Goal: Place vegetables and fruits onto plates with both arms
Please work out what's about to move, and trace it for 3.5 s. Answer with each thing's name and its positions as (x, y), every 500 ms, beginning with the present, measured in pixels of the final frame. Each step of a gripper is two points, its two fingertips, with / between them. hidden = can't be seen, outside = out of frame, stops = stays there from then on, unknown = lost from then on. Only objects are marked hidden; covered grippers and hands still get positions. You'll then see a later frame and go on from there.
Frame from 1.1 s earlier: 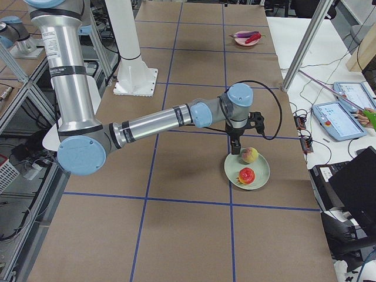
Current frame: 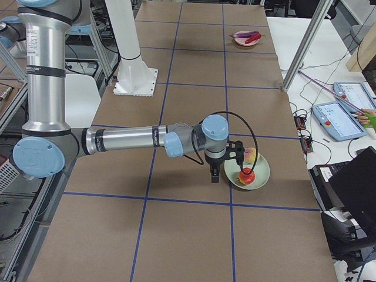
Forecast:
robot's right gripper: (215, 160)/(215, 179) (211, 162)/(211, 181) (210, 164)/(208, 184) (205, 169)/(204, 189) (199, 171)/(199, 192) stops

